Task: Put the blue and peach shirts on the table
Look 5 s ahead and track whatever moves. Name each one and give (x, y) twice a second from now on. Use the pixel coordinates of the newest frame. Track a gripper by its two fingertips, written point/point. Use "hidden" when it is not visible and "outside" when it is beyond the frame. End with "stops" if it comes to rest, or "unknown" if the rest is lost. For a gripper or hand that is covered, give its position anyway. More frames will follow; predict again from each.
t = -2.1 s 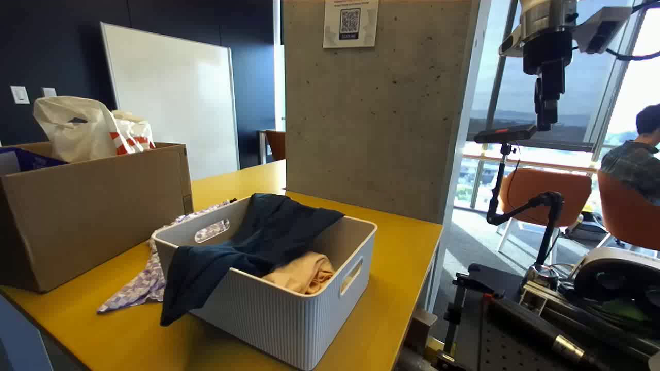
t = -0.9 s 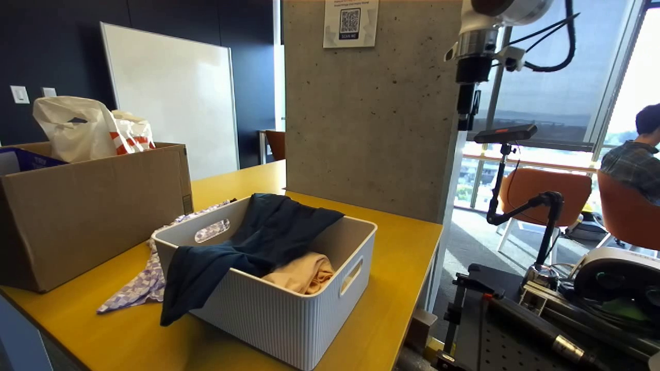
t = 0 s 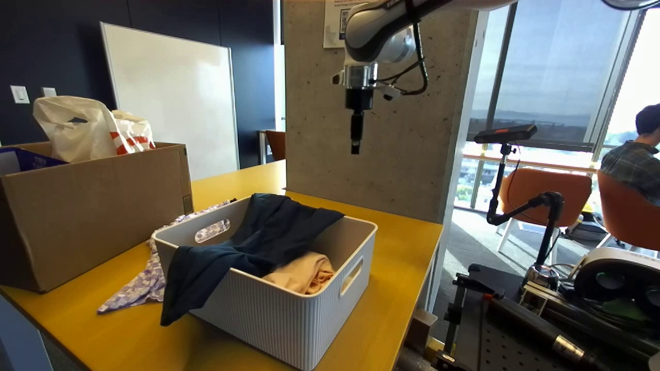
dark blue shirt: (247, 250) (247, 250) (247, 250) (247, 250) (247, 250) (247, 250) (247, 248) (243, 239) (242, 222) (288, 191) (368, 175)
gripper: (355, 147)/(354, 154) (318, 156)/(324, 161) (318, 161)/(328, 166) (299, 183)/(316, 187) (283, 209)/(308, 216) (266, 220)/(290, 233) (265, 222)/(277, 229) (264, 209)/(265, 210) (260, 159)/(261, 160) (308, 112)/(308, 113) (377, 101)/(378, 101)

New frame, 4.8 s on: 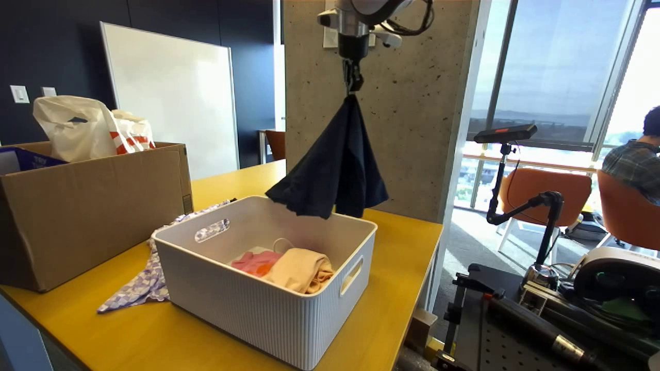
dark blue shirt: (336, 172) (410, 181) (407, 210) (401, 217) (400, 219) stops
gripper: (349, 100)/(349, 100) (407, 124)/(407, 124) (399, 166)/(399, 166) (391, 178)/(391, 180) (367, 147)/(366, 155) (316, 117)/(316, 128) (266, 153)/(275, 162) (242, 183)/(259, 187) (242, 210)/(261, 214) (242, 242)/(263, 248) (281, 262)/(304, 273)

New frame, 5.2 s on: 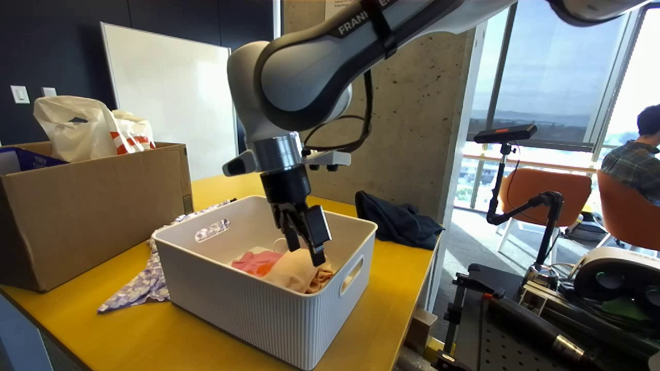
peach shirt: (298, 276) (298, 276) (299, 278) (298, 277) (294, 270) (302, 234) (356, 195) (414, 179) (428, 192) (403, 227) (395, 241)
gripper: (295, 249)/(318, 262) (292, 240)/(311, 259) (277, 272)/(294, 294) (277, 283)/(284, 293) (270, 268)/(272, 271) (285, 191)/(286, 194) (356, 142)/(358, 144) (423, 132)/(424, 134) (434, 158)/(434, 160) (393, 205)/(393, 207) (381, 221)/(382, 227)

